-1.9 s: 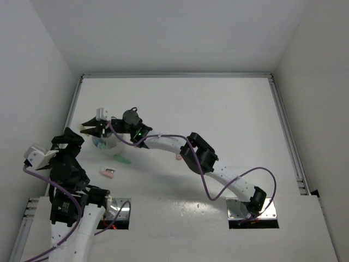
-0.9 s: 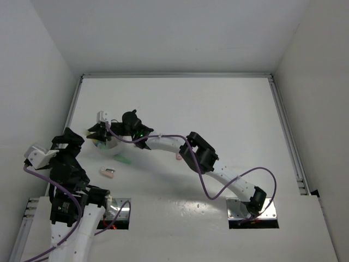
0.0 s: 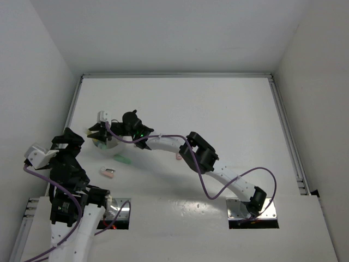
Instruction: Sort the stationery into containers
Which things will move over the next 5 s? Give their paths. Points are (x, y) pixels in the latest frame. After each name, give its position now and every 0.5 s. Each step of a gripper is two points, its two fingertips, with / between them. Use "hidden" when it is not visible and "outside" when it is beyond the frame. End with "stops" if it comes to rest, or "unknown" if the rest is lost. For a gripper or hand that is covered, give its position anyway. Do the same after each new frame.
yellow highlighter: (93, 137) (100, 141) (101, 141) (102, 140) hidden (101, 140) (101, 140) (101, 140) hidden hidden (103, 140)
pink highlighter: (179, 151) (179, 151) (179, 151) (179, 151) (179, 151) (179, 151) (179, 151) (179, 151) (179, 152) (168, 146) (143, 128)
robot's left gripper: (54, 143)/(67, 127) (54, 143)/(67, 127) (52, 145)/(63, 130) (61, 135)/(62, 134) (115, 124)/(125, 120) (143, 145)/(154, 137) (137, 146)/(147, 133) (136, 144)/(145, 131) (130, 130)/(143, 119) (109, 128)/(123, 115) (91, 141)/(104, 126)
robot's right gripper: (89, 135)/(89, 130) (89, 137)/(89, 129) (89, 137)/(90, 127) (85, 111)/(85, 110) (156, 105)/(163, 93) (180, 127)/(183, 123) (177, 143)/(184, 139) (176, 147)/(184, 144) (175, 152)/(183, 149) (176, 152)/(179, 151) (141, 124)/(142, 122)

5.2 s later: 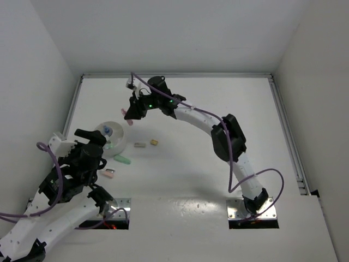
pink highlighter: (127, 117) (118, 122) (115, 128) (118, 135) (117, 140) stops
robot's left gripper: (87, 147)/(98, 131) (73, 154)/(83, 137) (73, 154)/(84, 138) (74, 154)/(85, 138) (82, 146)/(84, 142) (116, 150)/(128, 139) (127, 166)/(131, 160) (124, 166)/(133, 157) (122, 167)/(131, 158) (124, 165)/(133, 157) (122, 164)/(129, 159)
robot's right gripper: (125, 117)/(126, 115) (114, 119)/(115, 117) (115, 130)/(116, 128) (116, 132)/(117, 130) (116, 130)/(117, 128) (139, 120)/(142, 112) (179, 124)/(179, 124) (181, 116)/(181, 116) (184, 116)/(184, 115) (187, 114)/(187, 114) (191, 112)/(192, 112)

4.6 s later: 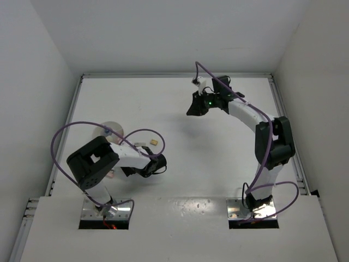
robot's left gripper: (122, 166)/(131, 159) (123, 163)/(127, 160) (122, 165)/(128, 160) (124, 164)/(126, 162) (141, 162)/(144, 160) (143, 155)/(146, 153) (130, 141)/(132, 138) (127, 137)/(128, 134) (122, 133)/(123, 130) (126, 136)/(126, 133) (121, 137)/(122, 129)
robot's right gripper: (188, 113)/(188, 113) (193, 111)/(193, 111) (197, 108)/(197, 108) (200, 105)/(201, 105) (201, 105)/(201, 105) (201, 107)/(201, 107) stops

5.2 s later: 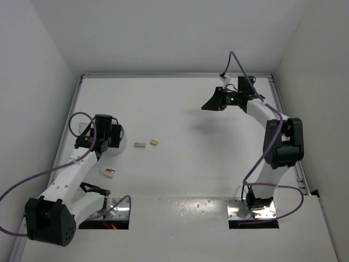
small tan eraser: (154, 142) (154, 142) (154, 142) hidden hidden hidden (117, 103) (115, 100) (112, 103) (113, 113) (112, 117)
robot's left gripper: (119, 137)/(120, 128) (126, 121)/(131, 117) (92, 143)/(104, 129) (89, 149)/(101, 134) (89, 150)/(101, 135) (90, 150)/(101, 136) (92, 152)/(98, 143) (98, 143)/(99, 140) (91, 141)/(100, 124) (91, 144)/(99, 127) (90, 145)/(99, 128)
robot's right gripper: (202, 108)/(203, 108) (184, 117)/(189, 110) (159, 138)/(162, 133) (153, 146)/(157, 137) (154, 141)/(155, 140) (133, 110)/(134, 109) (118, 103)/(119, 101) (117, 103)/(117, 101) (112, 103)/(113, 101) (115, 118)/(116, 117) (113, 118)/(114, 117)

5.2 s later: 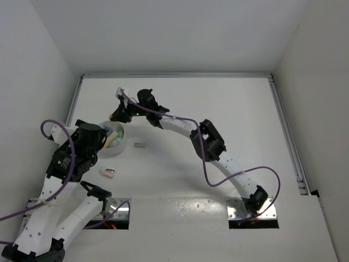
small tan eraser: (111, 117) (110, 118) (110, 121) (110, 124) hidden hidden hidden hidden hidden hidden hidden
grey rectangular eraser: (140, 145) (140, 145) (140, 145) (140, 145) (140, 145) (140, 145) (140, 145) (140, 145) (132, 131) (122, 114) (112, 114)
robot's right gripper: (112, 118)/(112, 117) (110, 119)/(110, 118) (110, 123)/(110, 121) (109, 127)/(110, 119) (113, 110)/(113, 110) (150, 124)/(149, 115) (145, 148)/(144, 140) (143, 146)/(143, 140) (142, 142)/(142, 140) (125, 106)/(125, 104) (114, 116)/(114, 114)

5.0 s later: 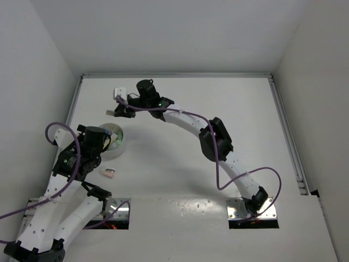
grey rectangular eraser: (112, 113) (108, 123) (108, 124) hidden hidden hidden hidden hidden hidden hidden hidden
robot's left gripper: (92, 150)/(99, 133) (92, 150)/(99, 133) (92, 150)/(99, 133) (92, 150)/(99, 133) (100, 136)/(104, 127) (112, 170)/(117, 152) (108, 178)/(112, 160) (111, 179)/(113, 169) (108, 181)/(111, 167) (108, 177)/(111, 164) (107, 179)/(110, 168)
robot's right gripper: (115, 114)/(115, 112) (112, 124)/(112, 122) (111, 125)/(111, 124) (111, 127)/(111, 121) (114, 104)/(115, 100) (169, 96)/(172, 90) (176, 117)/(179, 112) (179, 114)/(183, 109) (182, 113)/(186, 108) (184, 114)/(188, 109) (186, 111)/(190, 106)

